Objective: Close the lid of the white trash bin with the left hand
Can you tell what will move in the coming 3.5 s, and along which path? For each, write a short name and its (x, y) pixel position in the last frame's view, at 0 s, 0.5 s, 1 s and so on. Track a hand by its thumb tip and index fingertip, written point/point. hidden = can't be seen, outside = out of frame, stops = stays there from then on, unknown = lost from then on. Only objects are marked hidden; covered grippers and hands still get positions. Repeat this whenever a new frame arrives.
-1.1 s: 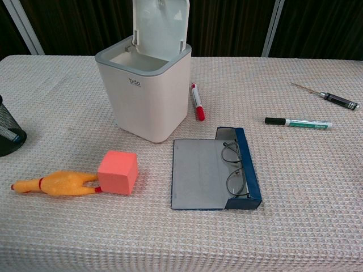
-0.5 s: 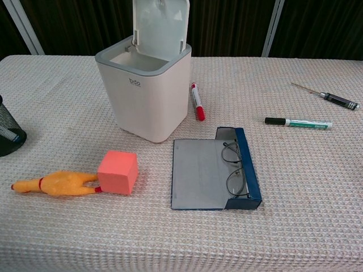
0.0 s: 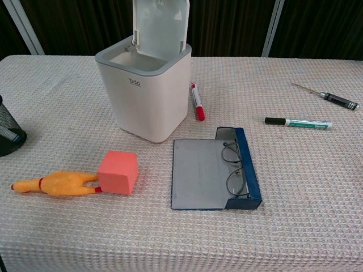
white trash bin lid: (161, 26) (159, 24) (139, 43) (142, 52) stops
left robot hand: outside (162, 1)/(159, 0) (134, 30)/(128, 25) (103, 47)/(107, 52) (111, 59)/(121, 61) (119, 63)/(129, 62) outside outside

